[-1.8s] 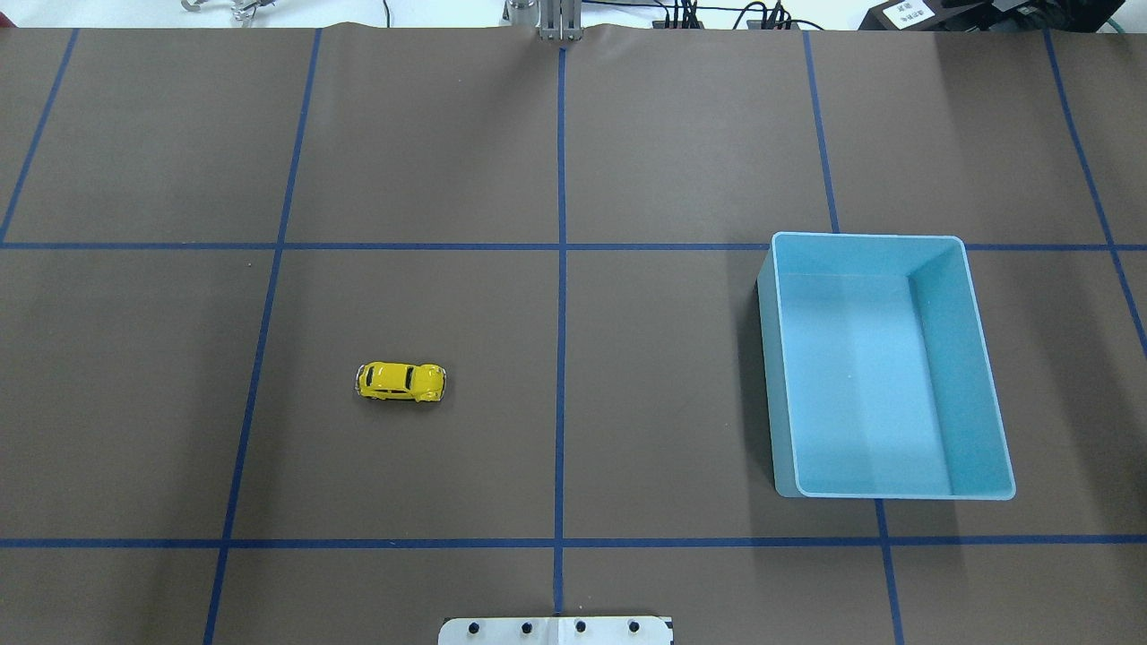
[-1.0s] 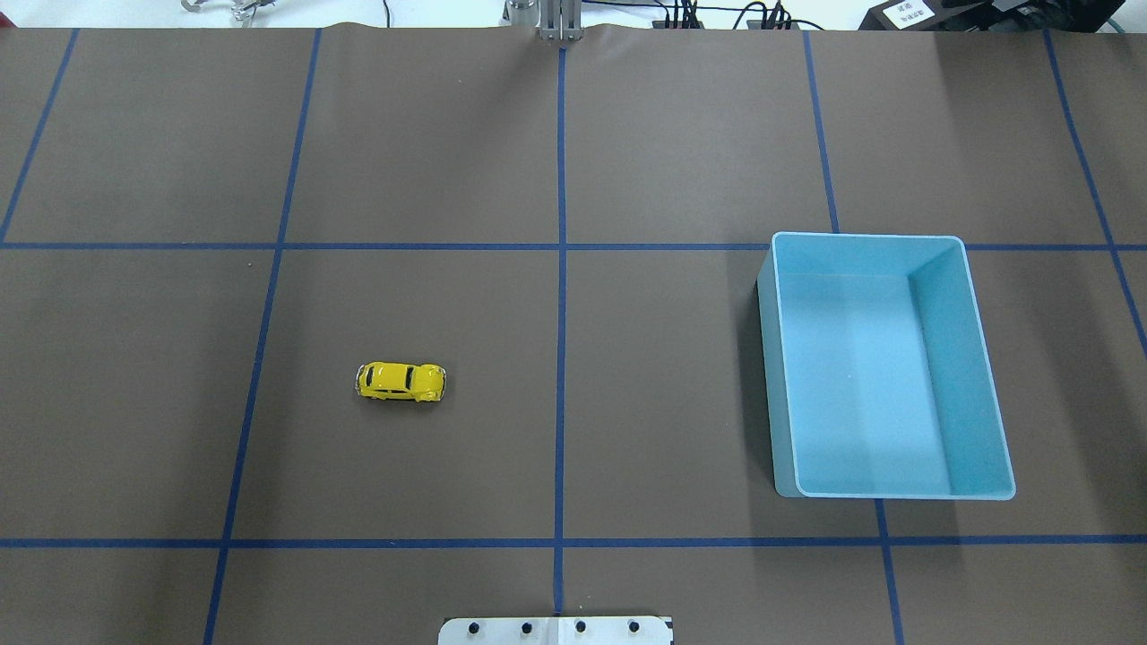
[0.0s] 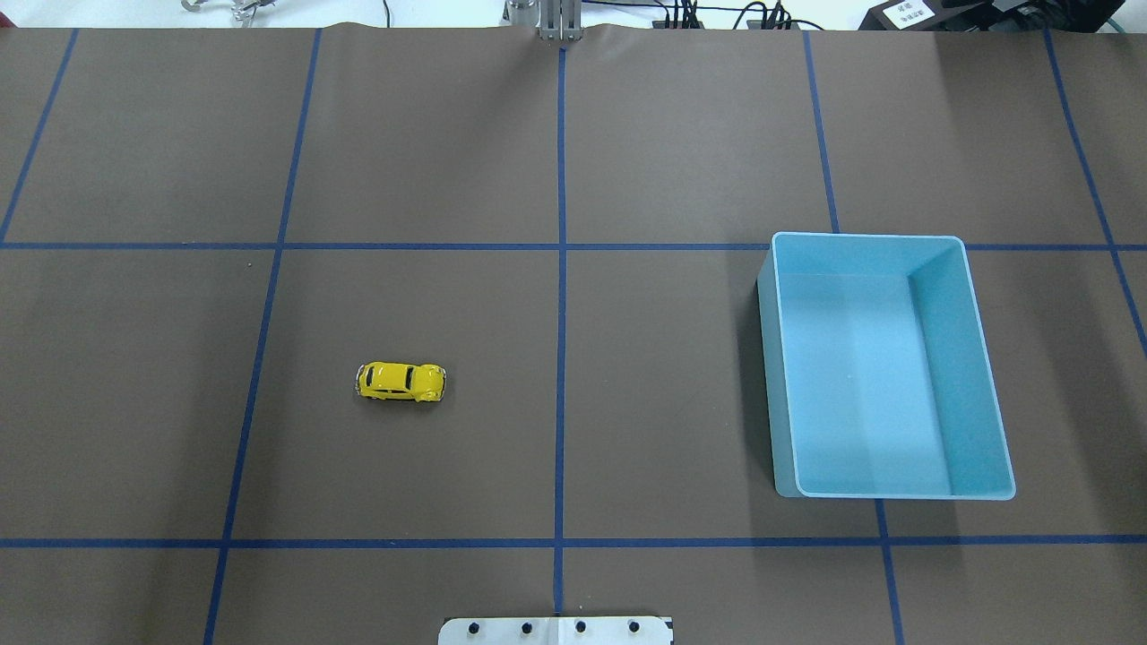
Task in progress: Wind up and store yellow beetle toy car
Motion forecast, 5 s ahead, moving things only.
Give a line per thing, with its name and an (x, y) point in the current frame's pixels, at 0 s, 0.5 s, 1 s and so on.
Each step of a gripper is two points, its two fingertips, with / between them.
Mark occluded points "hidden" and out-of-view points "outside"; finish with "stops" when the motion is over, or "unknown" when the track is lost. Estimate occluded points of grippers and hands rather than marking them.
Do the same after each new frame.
robot's left gripper: outside outside outside outside (100, 322)/(128, 392) (172, 328)/(195, 403) (211, 325)/(230, 401) (325, 288)/(315, 360) (367, 282)/(354, 349) (402, 338)/(395, 406) (422, 354)/(412, 421)

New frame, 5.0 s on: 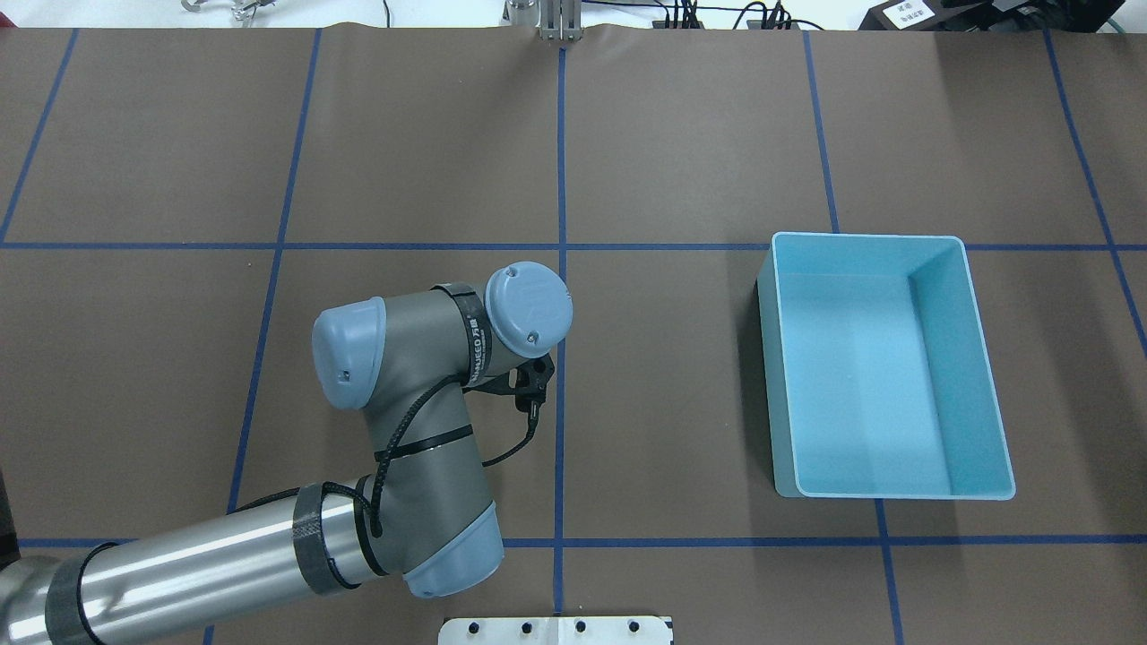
yellow beetle toy car: hidden hidden hidden hidden hidden hidden hidden hidden hidden (316, 359) (296, 376)
robot's left gripper: (421, 353)/(411, 421) (430, 354)/(418, 420) (439, 341)/(426, 406) (437, 340)/(425, 404) (435, 343)/(424, 403) (430, 348)/(420, 399) (429, 356)/(423, 392) (424, 339)/(419, 376) (378, 319)/(371, 358) (347, 335)/(335, 373) (321, 356)/(311, 394)

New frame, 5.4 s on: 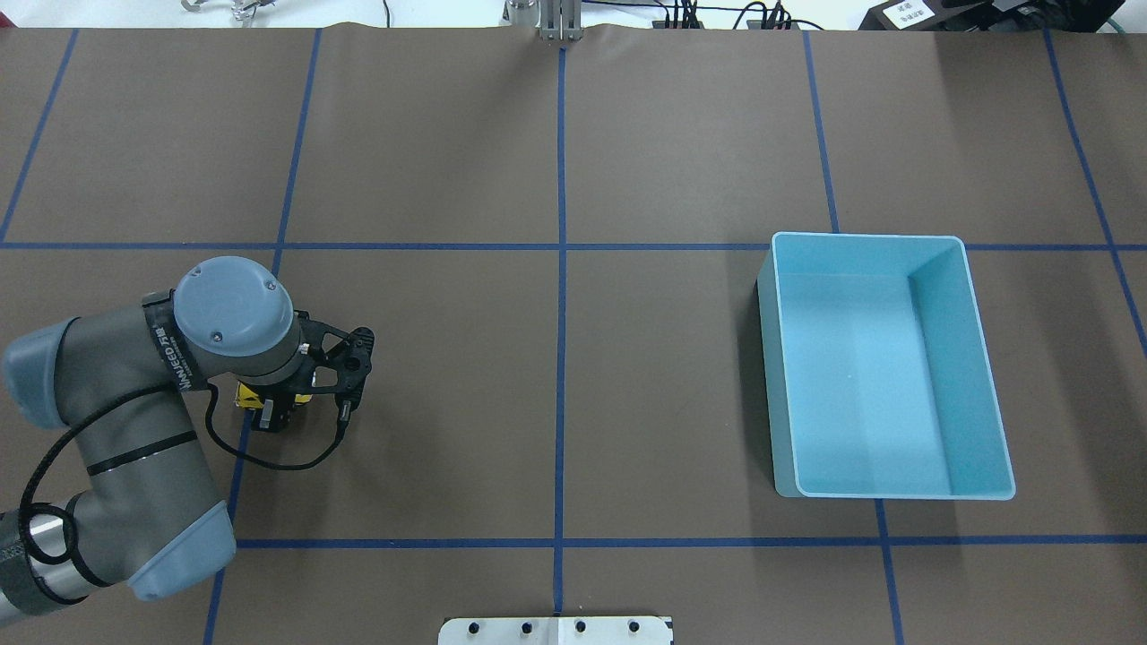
yellow beetle toy car: (280, 389) (265, 389) (251, 389) (231, 391) (211, 394) (192, 405) (180, 411) (160, 412) (175, 409) (314, 405) (438, 401)
robot's left gripper: (304, 368)/(294, 405) (297, 369)/(284, 405) (280, 367)/(268, 403) (258, 371)/(245, 407) (238, 377)/(225, 413) (229, 386)/(216, 422) (215, 395)/(202, 431) (197, 395)/(182, 431) (180, 378)/(160, 430) (150, 359)/(128, 424) (98, 353)/(81, 419)

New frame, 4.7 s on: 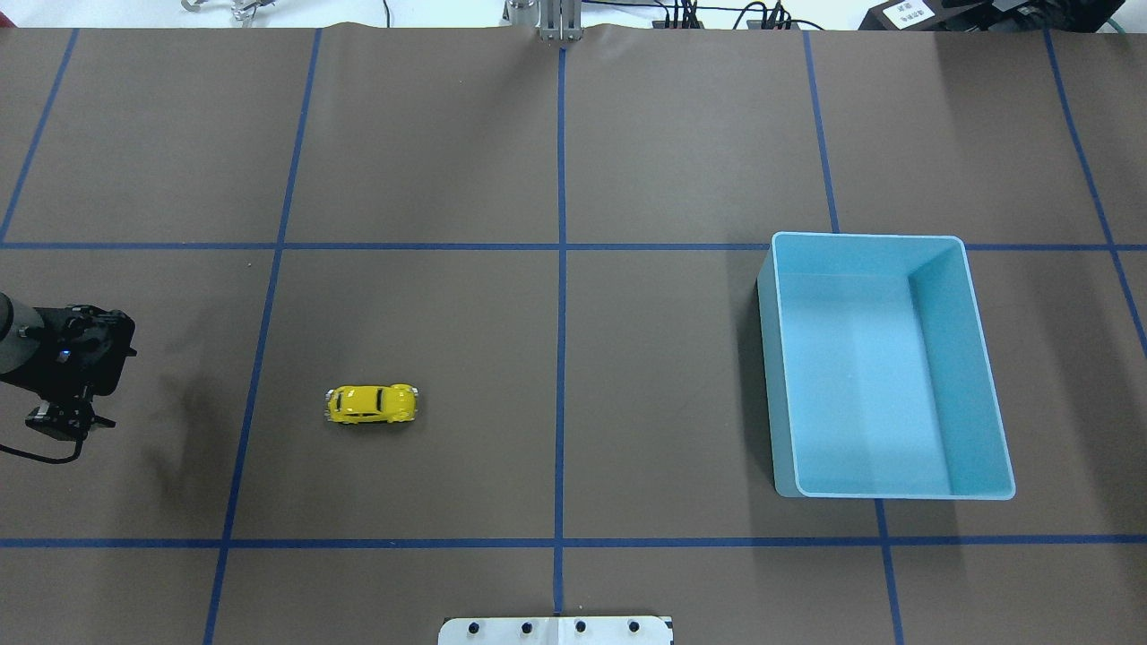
yellow beetle toy car: (371, 403) (473, 399) (517, 398) stops
robot's left gripper: (134, 358)/(113, 423) (69, 349)/(58, 416) outside outside outside outside outside outside outside stops
robot's right gripper: outside outside outside outside (1095, 125)/outside (816, 258)/(872, 203) (668, 364)/(694, 292) (593, 424)/(611, 352) (558, 446)/(576, 373) (534, 445)/(550, 374) (528, 412)/(537, 343)

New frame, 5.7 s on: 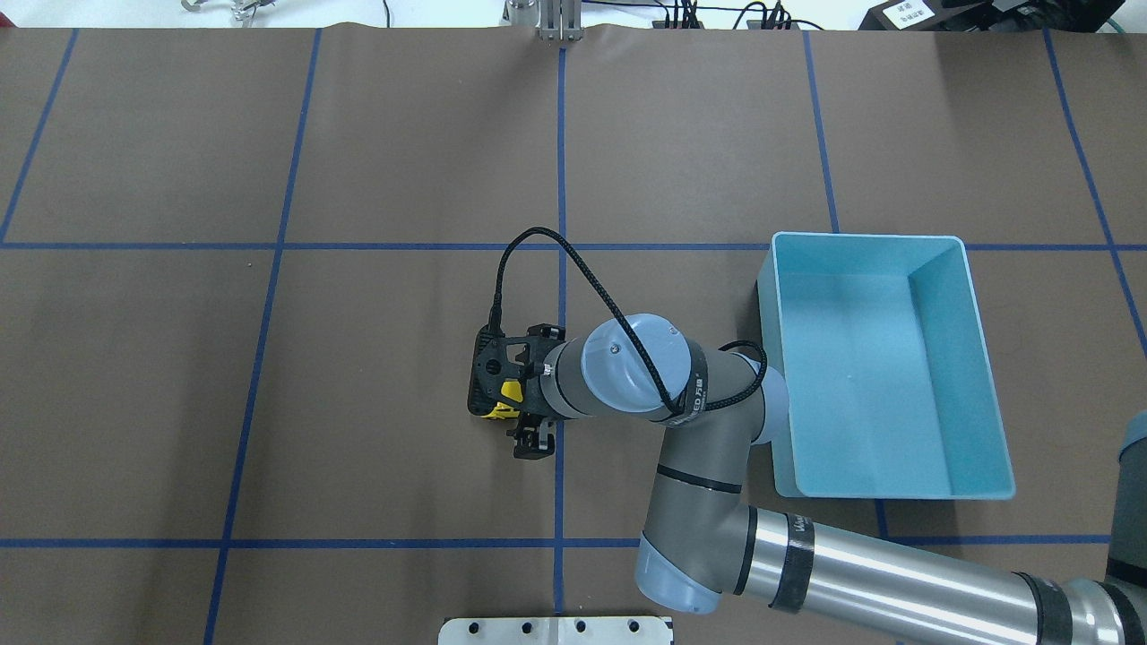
yellow beetle toy car: (518, 398) (518, 398) (518, 398) (518, 399) (514, 394) (523, 350) (668, 271) (844, 264) (843, 303) (843, 343) (839, 371)
robot's right gripper: (509, 429)/(517, 360) (506, 427)/(514, 358) (506, 428)/(515, 360) (502, 431)/(513, 368) (493, 420)/(502, 387) (495, 368)/(506, 331) (652, 262)/(661, 226) (863, 290)/(861, 252) (872, 326)/(867, 290) (833, 370)/(828, 336) (836, 392)/(831, 358)

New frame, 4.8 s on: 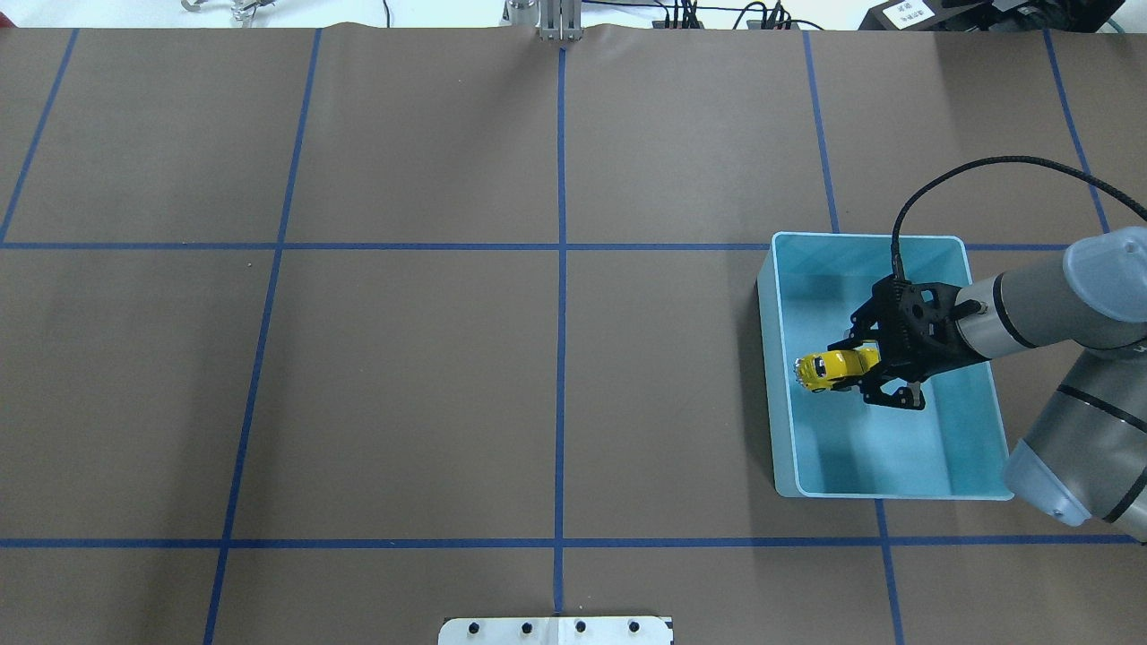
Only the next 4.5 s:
robot's right gripper: (833, 386)/(828, 352) (837, 398)/(832, 362) (855, 407)/(848, 338) (935, 323)/(957, 262) (1105, 217)/outside outside outside stops

